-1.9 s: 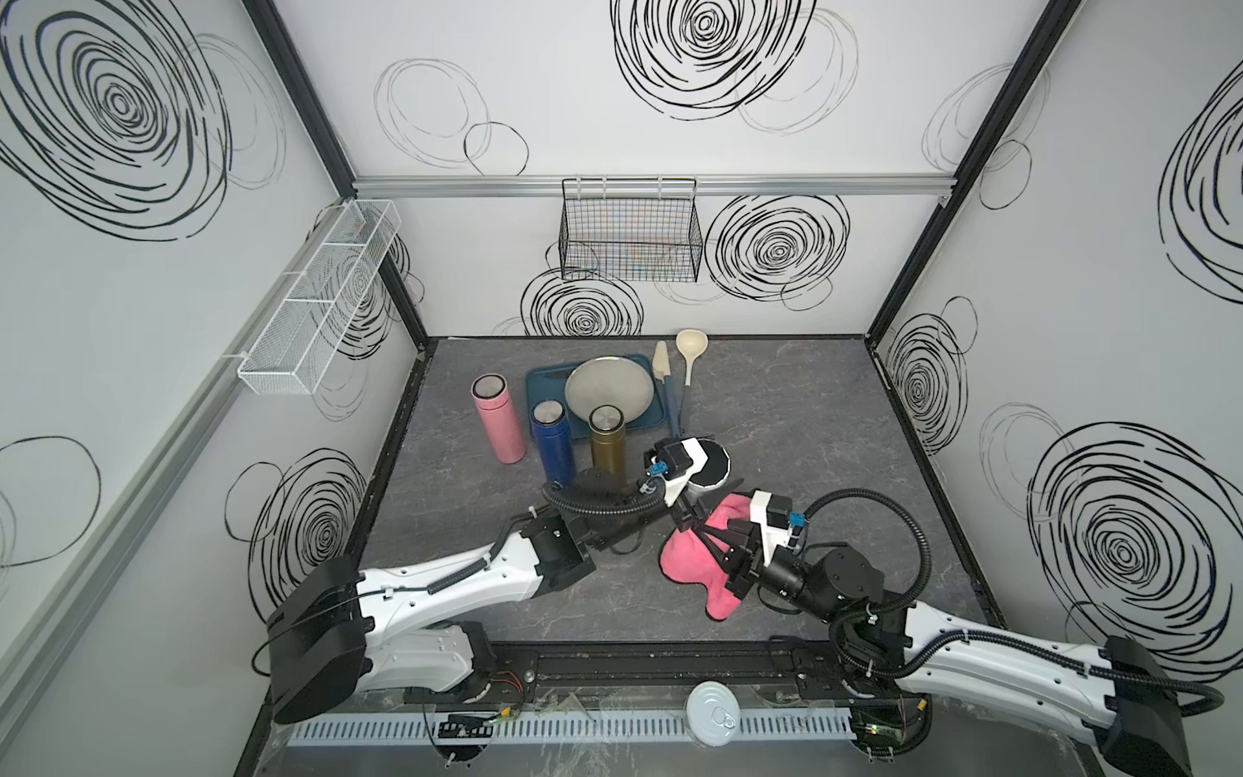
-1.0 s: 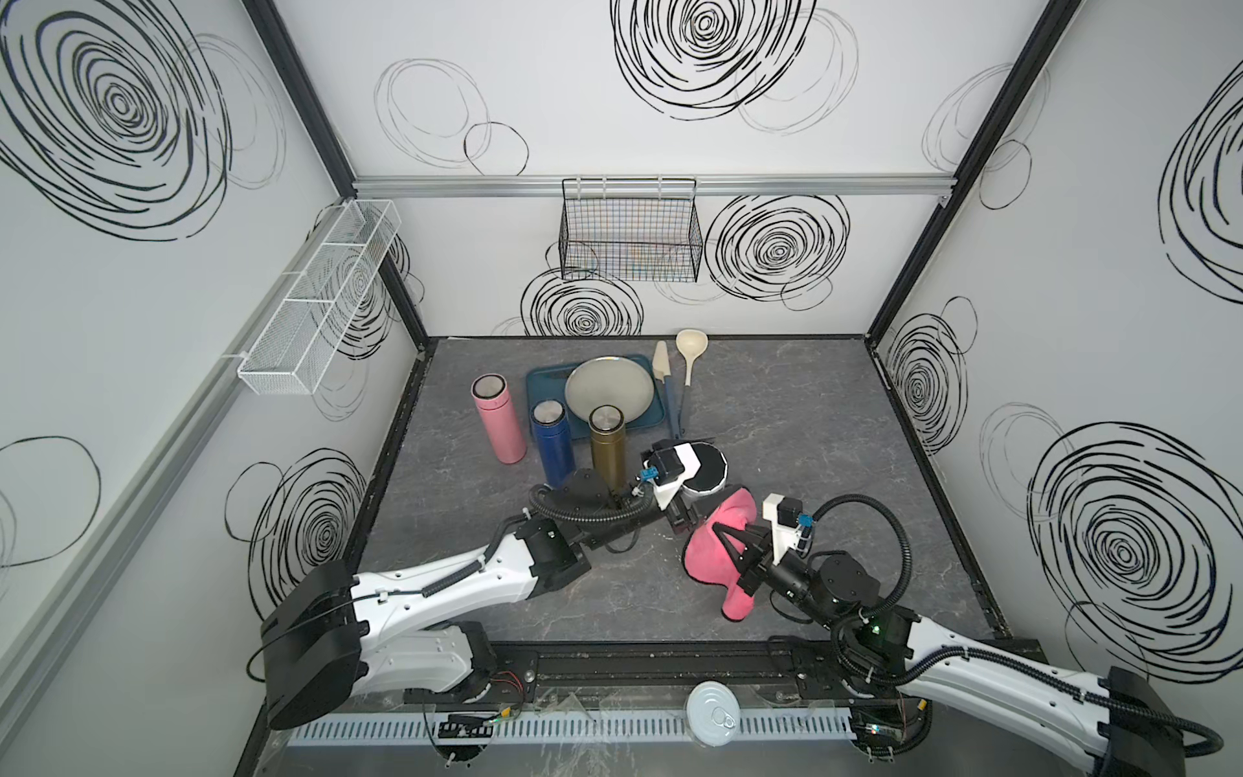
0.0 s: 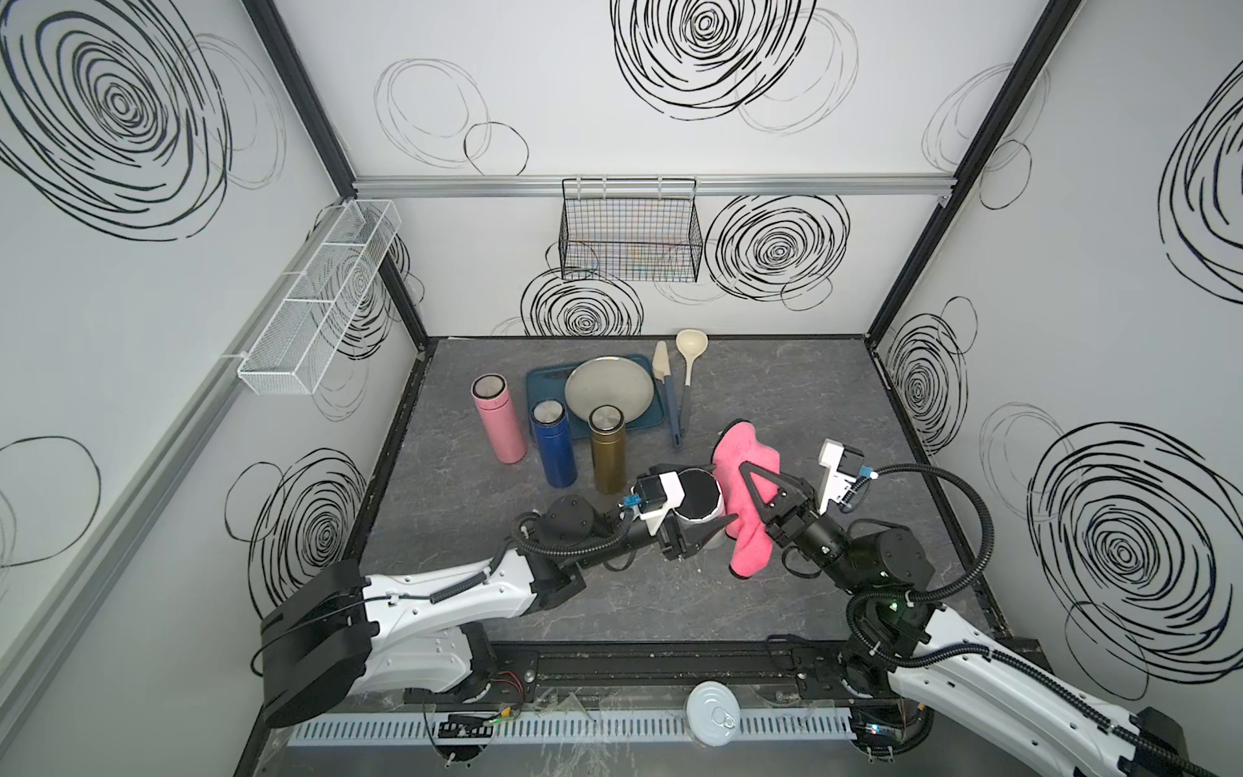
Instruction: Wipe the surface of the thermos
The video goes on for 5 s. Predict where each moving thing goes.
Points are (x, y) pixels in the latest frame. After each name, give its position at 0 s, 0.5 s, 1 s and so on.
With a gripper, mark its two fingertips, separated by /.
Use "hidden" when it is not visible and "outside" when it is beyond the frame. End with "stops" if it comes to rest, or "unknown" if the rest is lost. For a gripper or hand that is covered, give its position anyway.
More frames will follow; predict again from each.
white thermos: (697, 511) (696, 509) (696, 509) (699, 514) (702, 519) (699, 521) (695, 524) (697, 530) (705, 545) (703, 551) (702, 556)
pink cloth: (746, 493) (736, 509) (740, 490) (740, 496) (740, 503) (733, 520) (724, 517) (718, 518) stops
robot's left gripper: (716, 467)/(736, 513) (714, 464)/(735, 506) (714, 462)/(735, 504) (717, 465)/(736, 508) (724, 488)/(738, 530) (718, 477)/(735, 524) (711, 479)/(729, 528) (716, 490)/(731, 540) (736, 522)/(738, 574) (737, 532)/(734, 582) (737, 541)/(732, 590)
robot's right gripper: (740, 465)/(740, 464) (724, 485)/(724, 485) (722, 480)/(723, 479) (730, 458)/(730, 457) (729, 489)/(730, 487) (723, 484)/(724, 482) (717, 475)/(718, 474) (709, 483)/(710, 482) (709, 495)/(710, 494) (710, 485)/(710, 484) (714, 483)/(714, 482)

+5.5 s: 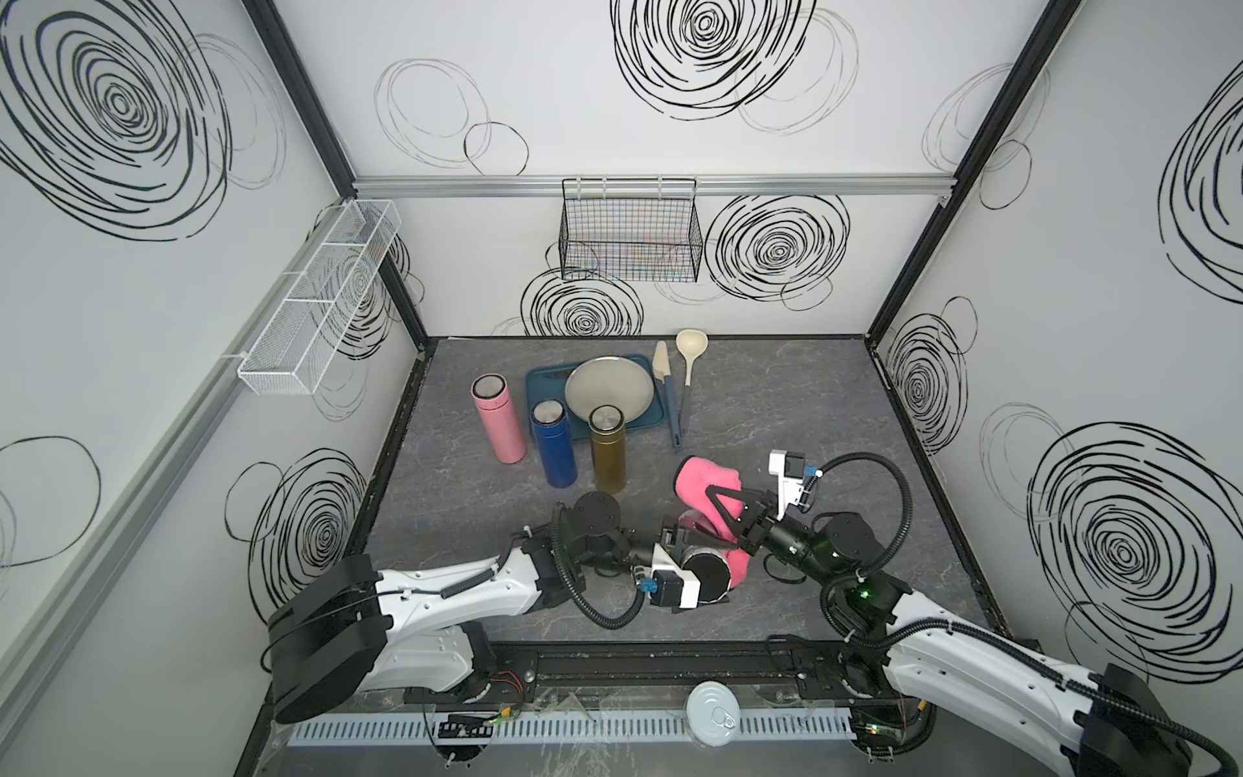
white thermos: (701, 561) (698, 566) (694, 571) (690, 576) (688, 580) (686, 582) (683, 585) (683, 561) (685, 517) (688, 474) (672, 464)
pink cloth: (715, 515) (706, 519) (700, 527) (697, 541) (688, 539) (684, 538) (685, 539) (696, 538) (714, 535) (732, 532) (709, 533)
robot's left gripper: (736, 549)/(729, 597) (732, 570)/(717, 614) (729, 576)/(711, 617) (725, 584)/(705, 622) (723, 595)/(700, 630) (720, 601)/(695, 635) (718, 606)/(693, 639) (720, 604)/(695, 638) (728, 515)/(738, 567) (688, 419)/(725, 445) (656, 410)/(695, 419)
robot's right gripper: (707, 491)/(708, 489) (697, 509)/(698, 508) (686, 512)/(687, 510) (690, 520)/(691, 518) (682, 519)/(683, 517) (684, 520)/(686, 518) (675, 515)/(676, 513) (661, 515)/(662, 513) (722, 486)/(723, 484) (713, 511)/(715, 509) (659, 504)/(661, 501)

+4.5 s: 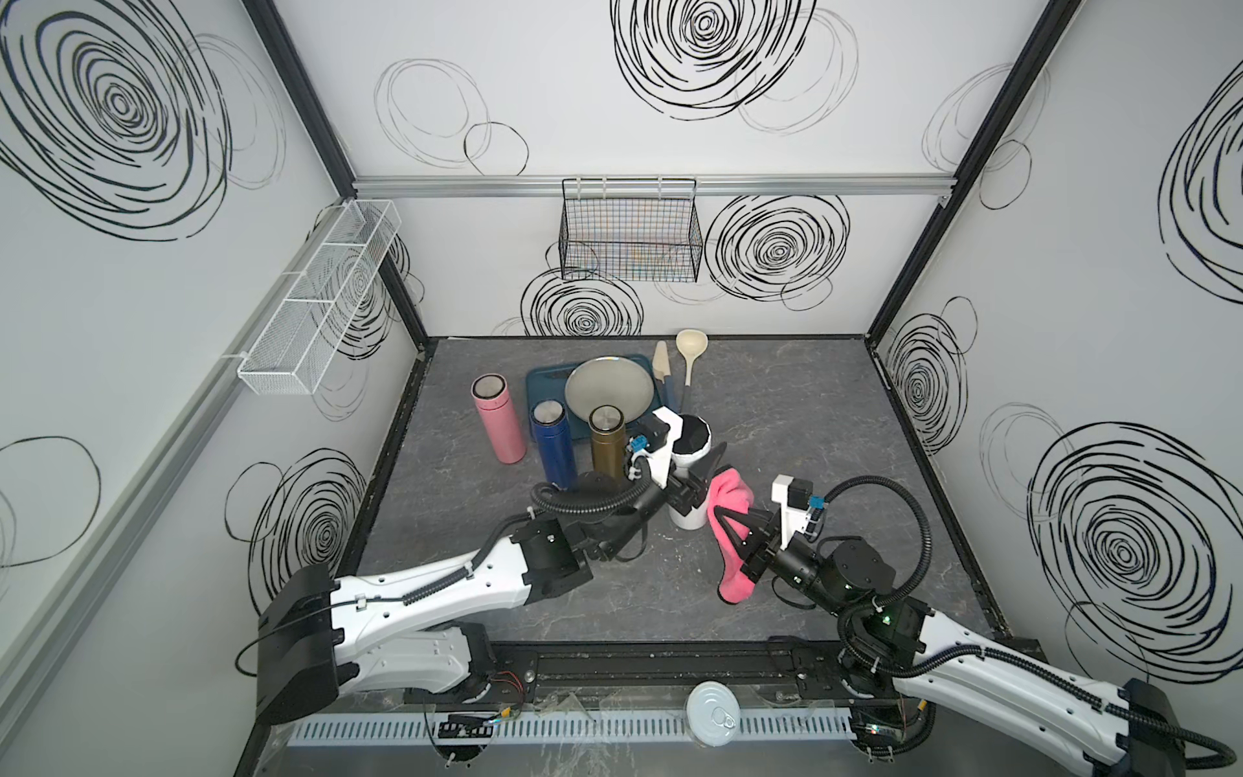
white thermos: (688, 474) (672, 464) (656, 453) (644, 445) (650, 448) (657, 451) (660, 455) (660, 462) (661, 474) (666, 489) (667, 496)
pink cloth: (732, 532) (709, 533) (685, 534) (664, 533) (659, 530) (670, 534) (673, 523) (678, 503) (703, 498) (710, 495) (695, 488)
robot's left gripper: (688, 419)/(725, 445) (656, 410)/(695, 419) (620, 410)/(658, 401) (611, 415)/(646, 401) (607, 417)/(638, 399) (612, 412)/(646, 398) (625, 405)/(661, 401) (647, 410)/(683, 420) (661, 430)/(692, 458) (680, 453)/(704, 493) (678, 458)/(700, 496)
robot's right gripper: (713, 511)/(715, 509) (659, 504)/(661, 500) (644, 492)/(647, 489) (640, 496)/(642, 493) (652, 503)/(654, 501) (642, 491)/(644, 488) (655, 477)/(658, 475) (691, 478)/(693, 476) (704, 497)/(707, 496) (704, 463)/(706, 460) (672, 475)/(675, 472)

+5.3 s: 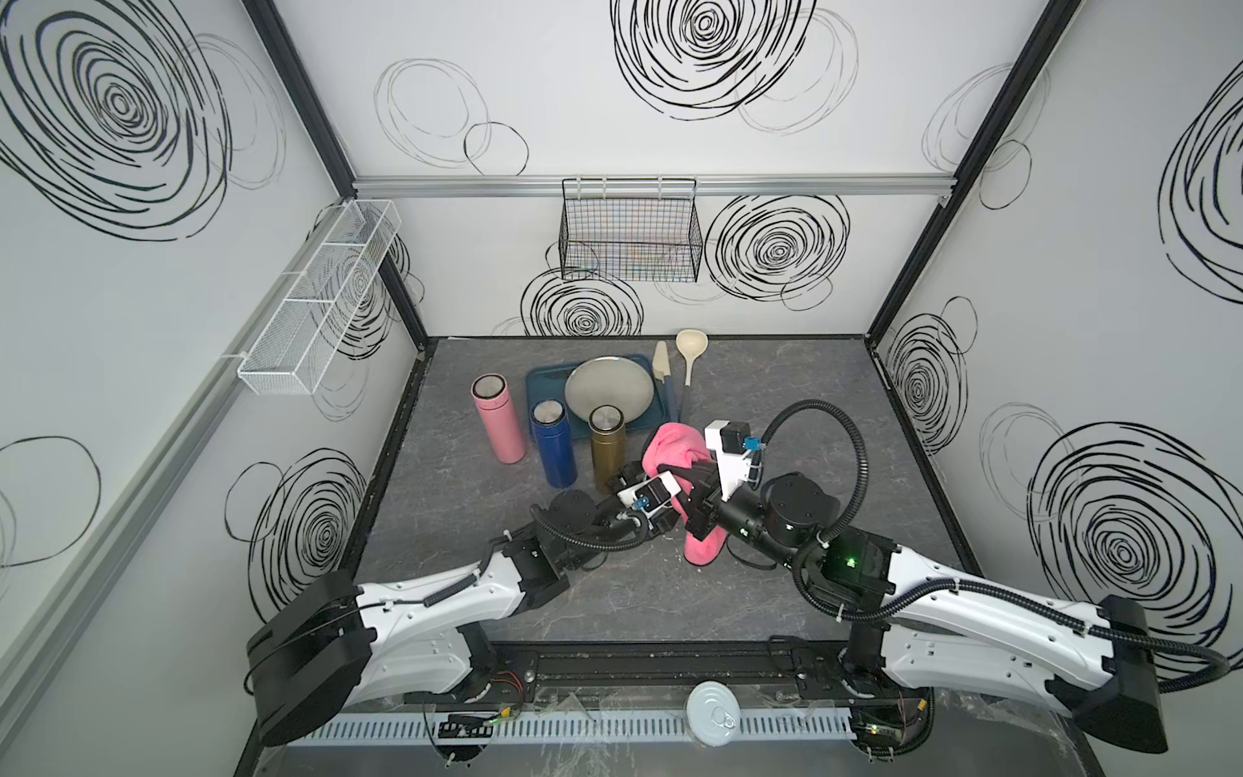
white thermos: (664, 497) (663, 501) (663, 504) (662, 505) (662, 505) (664, 505) (647, 490) (620, 470) (627, 476) stops
pink cloth: (686, 486) (683, 496) (681, 507) (681, 510) (683, 508) (695, 508) (715, 520) (718, 539) (701, 548) (695, 549) (701, 536)
robot's left gripper: (671, 457)/(694, 493) (673, 466)/(695, 502) (673, 476)/(693, 513) (672, 476)/(692, 514) (671, 476)/(691, 513) (670, 476)/(690, 513) (641, 438)/(674, 471) (588, 417)/(620, 428) (594, 421)/(621, 428) stops
robot's right gripper: (658, 470)/(661, 467) (668, 498)/(670, 496) (666, 493)/(668, 491) (674, 489)/(676, 487) (672, 485)/(675, 483) (657, 487)/(659, 486) (726, 499)/(729, 499) (694, 526)/(696, 525) (688, 528)/(690, 525) (687, 522)/(688, 519) (689, 516)/(691, 513)

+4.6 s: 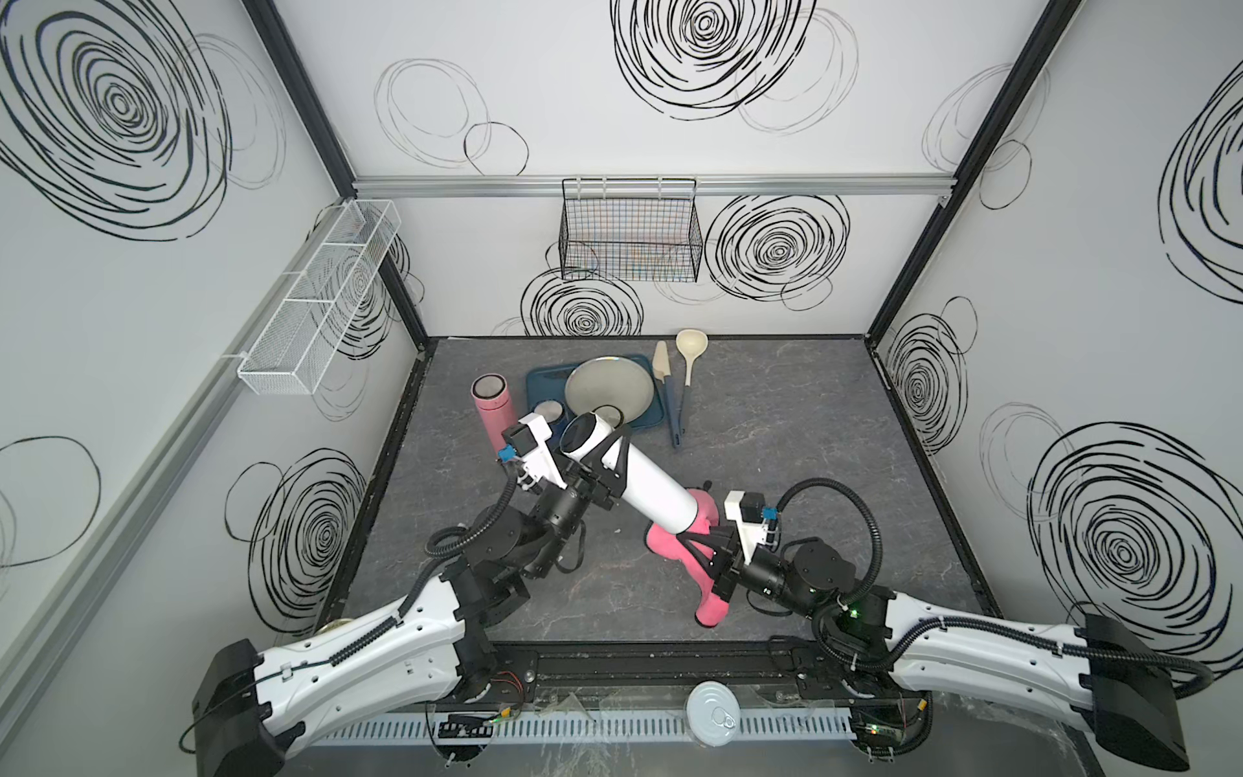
white thermos: (633, 476) (631, 472) (631, 472) (630, 471) (634, 469) (671, 477) (686, 467) (677, 453) stops
pink cloth: (693, 550) (699, 539) (688, 551) (694, 537) (712, 522) (776, 514) (811, 514) (795, 509) (750, 488) (734, 503) (740, 495)
robot's left gripper: (601, 420)/(628, 427) (599, 419)/(625, 425) (599, 417)/(624, 423) (599, 415)/(625, 422) (602, 414)/(627, 421) (662, 422)/(697, 438) (694, 428)/(729, 447) (676, 407)/(709, 419) (667, 402)/(700, 411) (666, 403)/(699, 413) (654, 386)/(706, 402)
robot's right gripper: (678, 534)/(680, 532) (685, 520)/(687, 518) (689, 512)/(691, 509) (685, 508)/(687, 506) (665, 537)/(667, 534) (776, 478)/(778, 478) (829, 486)/(833, 487) (808, 480)/(811, 481) (755, 451)/(758, 452) (726, 456)/(760, 466) (736, 452)/(780, 467)

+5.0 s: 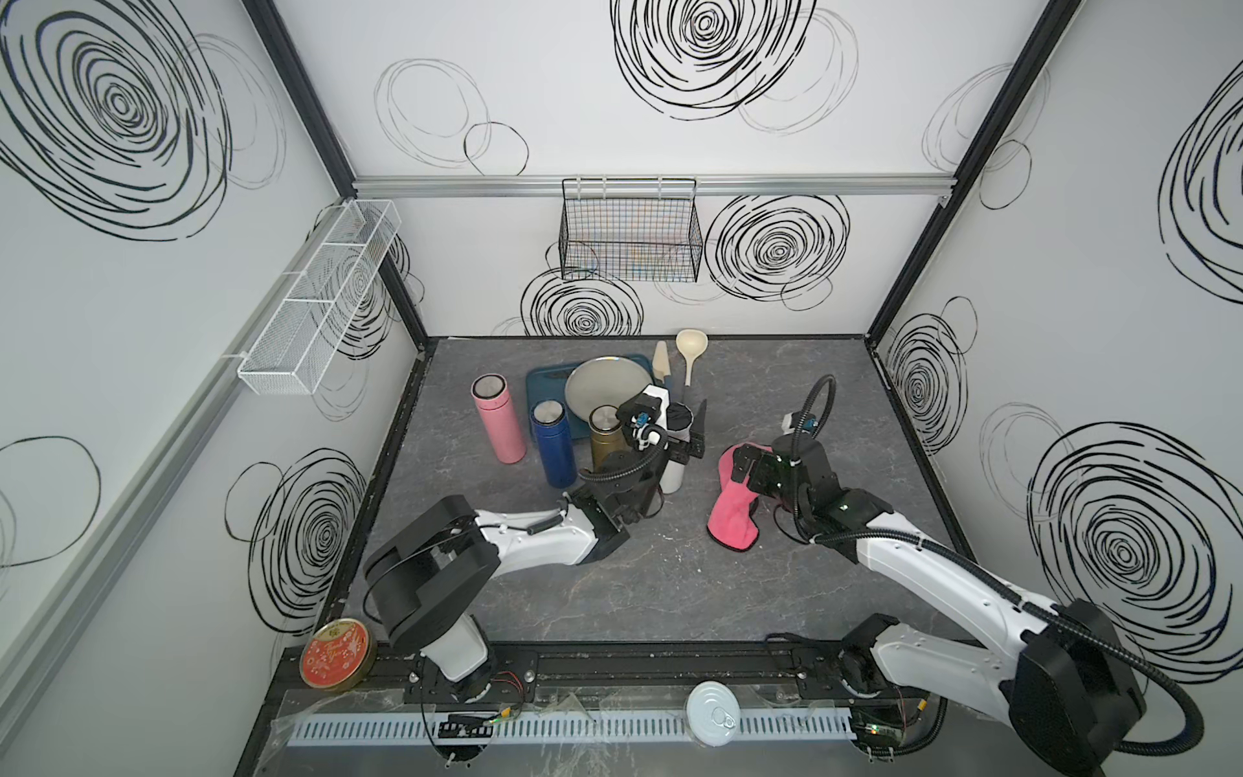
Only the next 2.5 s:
robot's left gripper: (654, 386)/(706, 402) (552, 384)/(613, 391) (438, 479)/(492, 460) (441, 483)/(492, 465) (461, 460)/(512, 450) (467, 448)/(517, 440)
robot's right gripper: (736, 452)/(780, 467) (781, 417)/(826, 439) (819, 442)/(872, 459) (826, 447)/(876, 464) (817, 438)/(865, 450) (814, 437)/(862, 449)

